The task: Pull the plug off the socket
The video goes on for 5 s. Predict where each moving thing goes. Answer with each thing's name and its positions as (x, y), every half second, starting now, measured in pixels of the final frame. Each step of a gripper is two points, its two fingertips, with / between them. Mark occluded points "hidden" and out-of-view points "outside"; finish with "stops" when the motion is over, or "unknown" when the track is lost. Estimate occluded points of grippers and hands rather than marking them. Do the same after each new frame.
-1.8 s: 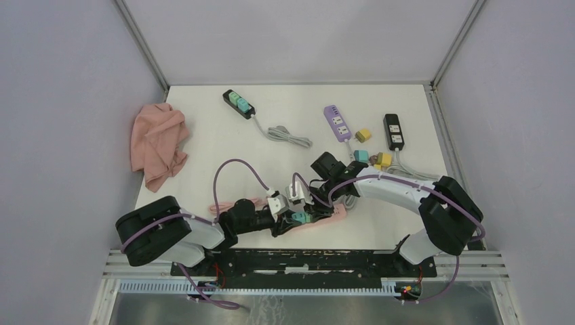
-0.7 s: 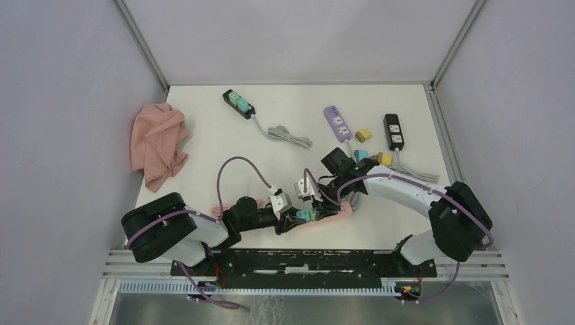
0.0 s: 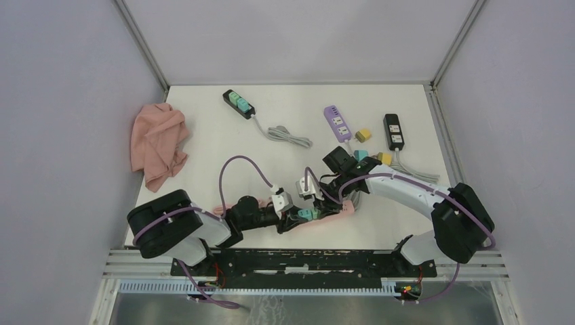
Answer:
green cube plug: (315, 214) (316, 213) (317, 213) (319, 212) (326, 201) (358, 156) hidden hidden (377, 146) hidden (377, 146)
robot's right gripper: (317, 217)/(315, 210) (318, 215)/(316, 209) (321, 215)/(319, 209) (321, 214)/(319, 207) (324, 208)/(321, 202) (359, 158)/(364, 156) (361, 149)/(379, 149) (343, 160)/(351, 150) (338, 197)/(334, 175) (334, 214)/(324, 190) (327, 218)/(318, 195)

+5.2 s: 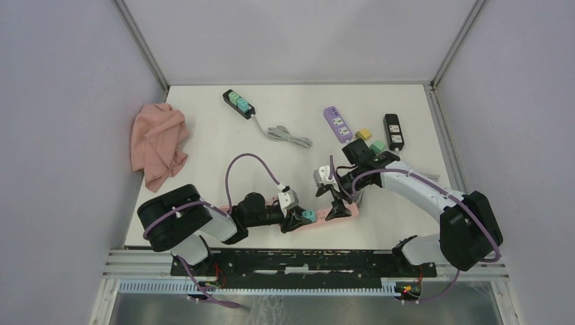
robot's left gripper: (309, 213)/(311, 220) (309, 213)/(311, 220) (309, 213)/(311, 220) (298, 208)/(306, 226) (293, 206)/(302, 226) (296, 209)/(305, 228) (303, 212)/(308, 223) stops
robot's right gripper: (325, 219)/(316, 196) (318, 222)/(310, 202) (312, 218)/(310, 212) (312, 217)/(310, 212) (317, 214)/(315, 208) (319, 214)/(316, 209) (319, 213)/(317, 208) (319, 214)/(317, 208) (319, 217)/(314, 205) (316, 220)/(311, 209) (312, 218)/(310, 212)

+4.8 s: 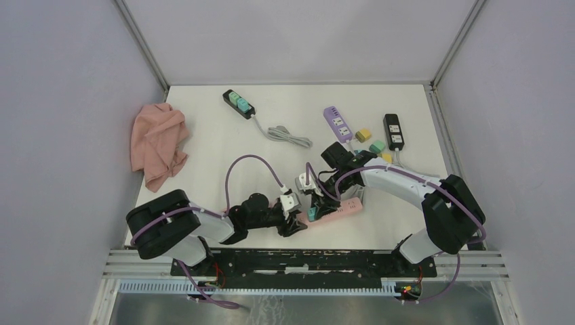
pink power strip: (331, 212) (330, 211) (332, 211) (337, 209) (337, 207) (335, 208) (332, 210) (329, 208) (323, 203) (320, 198) (320, 190)
teal cube plug: (313, 213) (312, 211) (312, 214) (318, 211) (320, 207) (320, 205) (329, 202) (355, 161) (359, 152) (362, 145) (362, 145)
robot's left gripper: (303, 214)/(307, 225) (303, 213)/(307, 225) (304, 215)/(308, 227) (309, 211)/(313, 222) (309, 208)/(313, 220) (308, 210)/(312, 221) (305, 212)/(309, 223) (302, 212)/(307, 223) (298, 209)/(303, 220) (295, 203)/(301, 213) (298, 193)/(305, 204)
robot's right gripper: (314, 217)/(311, 211) (312, 212)/(310, 206) (312, 217)/(310, 211) (319, 214)/(315, 208) (321, 210)/(318, 204) (320, 206)/(318, 200) (324, 206)/(322, 201) (362, 157)/(367, 155) (371, 140)/(380, 140) (376, 142)/(387, 139) (372, 162)/(377, 150)

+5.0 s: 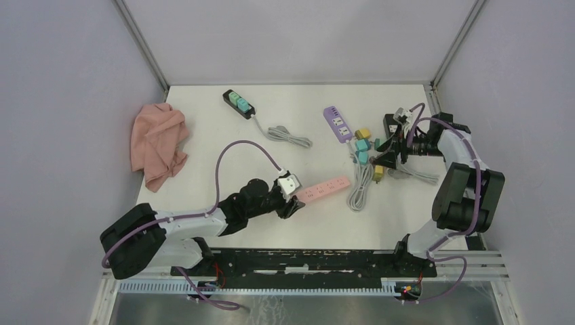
pink power strip: (320, 190) (320, 198) (320, 199) (319, 200) (319, 202) (319, 203) (320, 201) (321, 200) (322, 198) (322, 198) (325, 193)
robot's left gripper: (298, 193)/(305, 204) (299, 197)/(304, 209) (295, 198)/(300, 209) (295, 199)/(300, 210) (296, 202)/(301, 213) (297, 202)/(302, 213) (298, 200)/(304, 211) (298, 198)/(304, 209) (299, 197)/(305, 209) (299, 197)/(304, 209) (286, 180)/(300, 200)
robot's right gripper: (372, 161)/(377, 149) (355, 179)/(352, 159) (342, 183)/(341, 158) (335, 188)/(332, 164) (333, 188)/(331, 164) (330, 190)/(328, 167) (324, 209)/(315, 184) (318, 215)/(308, 190) (315, 214)/(309, 191) (314, 211)/(310, 199) (315, 202)/(313, 190)

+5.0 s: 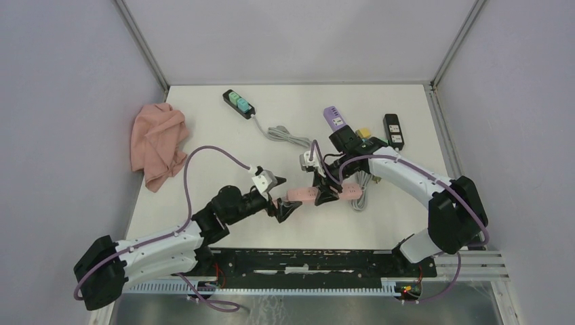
pink power strip: (324, 194) (329, 171) (329, 129) (327, 96) (328, 140) (333, 145) stops
robot's left gripper: (287, 180)/(301, 201) (266, 170)/(287, 186) (250, 167)/(273, 180) (243, 167)/(267, 178) (243, 170)/(267, 180) (245, 173)/(269, 183) (257, 182)/(278, 190) (255, 176)/(275, 179) (258, 170)/(274, 163) (255, 151)/(271, 137) (263, 143)/(277, 131)
robot's right gripper: (315, 203)/(312, 191) (318, 185)/(319, 173) (312, 129)/(316, 117) (313, 96)/(322, 88) (320, 135)/(330, 131) (326, 141)/(340, 135) (330, 127)/(345, 120) (321, 141)/(329, 131) stops

